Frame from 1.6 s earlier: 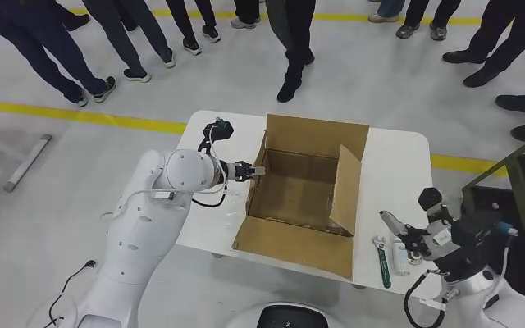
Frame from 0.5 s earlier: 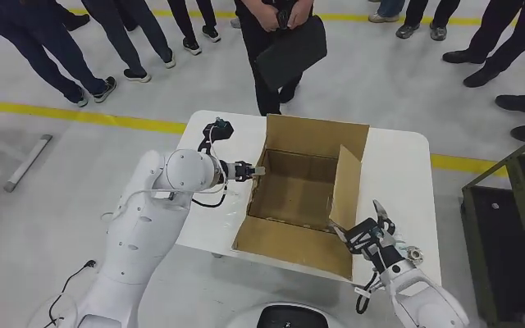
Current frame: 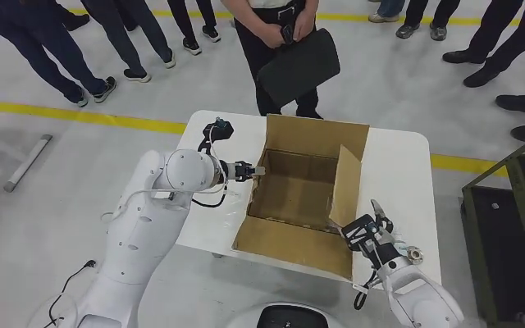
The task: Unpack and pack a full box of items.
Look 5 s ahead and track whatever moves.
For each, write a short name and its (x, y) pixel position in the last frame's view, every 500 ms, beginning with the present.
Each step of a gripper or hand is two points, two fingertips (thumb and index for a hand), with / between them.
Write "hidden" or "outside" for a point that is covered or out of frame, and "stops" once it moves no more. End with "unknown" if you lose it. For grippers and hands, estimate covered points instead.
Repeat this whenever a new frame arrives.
black briefcase: (299, 67) (314, 70) (330, 73) stops
right gripper: (330, 221)/(372, 200) (344, 221)/(368, 209) (357, 222)/(364, 219) (367, 219)/(371, 217) (376, 215)/(380, 213) (386, 211)/(389, 208) (438, 215)/(451, 212) (462, 236)/(475, 227) (444, 265)/(448, 250) (429, 268)/(434, 256) (409, 263)/(414, 252)
hand on the left: (283, 39)/(279, 46) (306, 40)/(302, 47) (329, 41)/(324, 48) stops
hand on the right: (294, 34)/(297, 40) (317, 37)/(320, 43) (340, 40)/(342, 45) stops

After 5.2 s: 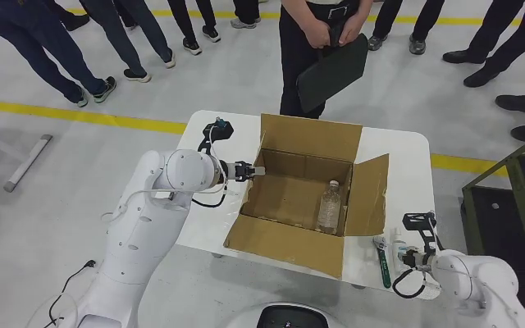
small white spray bottle: (400, 253) (400, 253) (400, 253) (400, 253) (399, 253) (402, 245) (407, 230) (410, 217) (373, 202) (336, 194) (318, 193)
left gripper: (265, 170)/(264, 172) (265, 170)/(264, 172) (265, 170)/(264, 172) (265, 170)/(264, 172) (265, 170)/(264, 172) (265, 170)/(264, 172) (265, 170)/(264, 172) (265, 170)/(264, 172) (265, 170)/(264, 172) (259, 166)/(258, 168) (248, 159)/(248, 161)
right gripper: (399, 259)/(403, 249) (395, 258)/(405, 252) (392, 259)/(406, 255) (391, 259)/(405, 256) (390, 259)/(405, 256) (394, 253)/(408, 250) (398, 239)/(413, 235) (399, 226)/(416, 221) (369, 214)/(380, 205) (336, 207)/(344, 197) (315, 205)/(324, 197)

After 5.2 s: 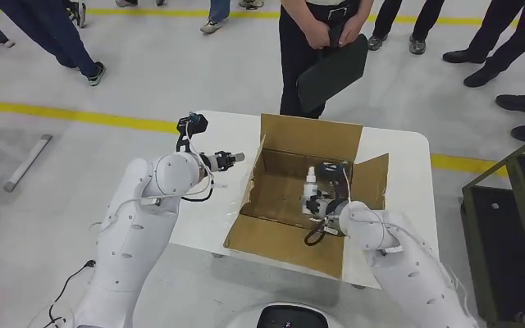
small white spray bottle: (310, 192) (308, 195) (309, 200) (306, 204) stops
right gripper: (306, 203)/(317, 197) (300, 203)/(313, 200) (301, 206)/(315, 204) (299, 207)/(313, 207) (295, 207)/(313, 207) (309, 194)/(327, 193) (322, 181)/(342, 179) (351, 178)/(361, 173) (397, 190)/(406, 184) (446, 226)/(452, 218) (429, 261)/(432, 250)

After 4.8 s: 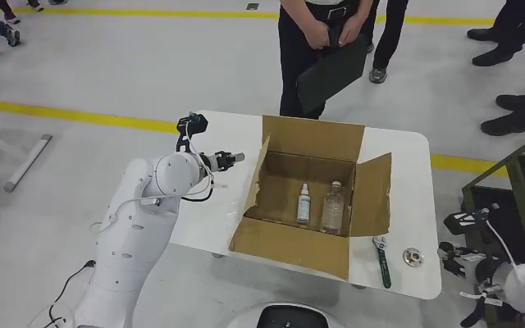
green-handled adjustable wrench: (382, 261) (382, 261) (382, 261) (382, 261) (382, 261) (382, 261) (382, 261) (382, 262) (392, 257) (427, 233) (428, 226)
black briefcase: (331, 72) (329, 73) (331, 72) (322, 66) (290, 49) (258, 31) (230, 8) (195, 4) (156, 3) (190, 2) (144, 2)
right gripper: (440, 255)/(443, 245) (413, 270)/(414, 257) (385, 266)/(394, 254) (374, 261)/(389, 256) (375, 261)/(390, 257) (377, 262)/(392, 258) (377, 262)/(388, 261) (379, 262)/(386, 262) (389, 257)/(395, 257) (422, 237)/(429, 234) (423, 230)/(430, 227)
hand on the left: (329, 40)/(324, 48) (327, 40)/(322, 48) (328, 39)/(323, 47) (315, 35)/(311, 43) (282, 19)/(278, 26) (249, 2)/(245, 8) outside outside outside outside outside
hand on the right: (339, 41)/(341, 46) (337, 41)/(340, 46) (338, 40)/(340, 45) (326, 37)/(329, 43) outside outside outside outside outside outside outside

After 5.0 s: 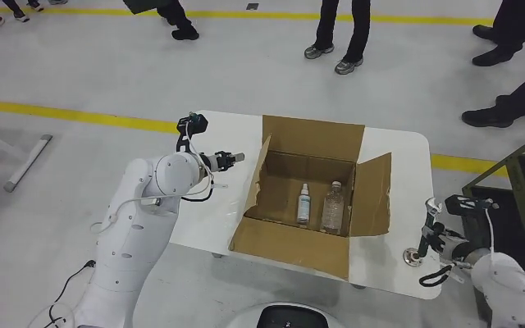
green-handled adjustable wrench: (428, 226) (443, 194) (415, 187) (370, 186) (310, 182) (298, 185) (295, 195) (289, 204) stops
black briefcase: (144, 2) hidden hidden (63, 2) hidden hidden hidden hidden hidden hidden hidden
right gripper: (423, 230)/(430, 227) (434, 202)/(441, 197) (407, 195)/(414, 190) (364, 193)/(371, 189) (306, 190)/(312, 186) (295, 193)/(301, 191) (291, 202)/(297, 200) (285, 207)/(292, 206) (283, 207)/(295, 205) (281, 198)/(304, 195) (304, 170)/(337, 168)

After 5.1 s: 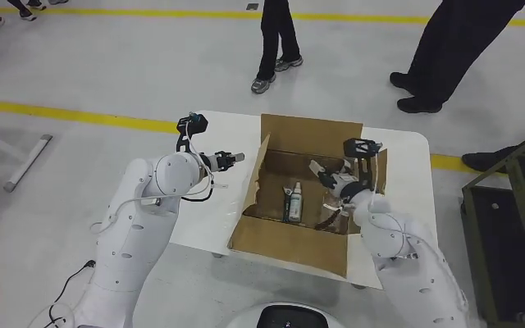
round metal flange: hidden (413, 257) (413, 257) (413, 257) (413, 257) (413, 257) (413, 257) (411, 257) (410, 256) (436, 220) (440, 207)
right gripper: (312, 162)/(346, 162) (413, 184)/(426, 179) (423, 216)/(433, 205) (434, 248)/(441, 231) (429, 264)/(434, 248) (421, 265)/(424, 252) (413, 265)/(416, 251) (409, 264)/(412, 251) (408, 262)/(412, 250) (431, 223)/(441, 216) (436, 209)/(447, 203)

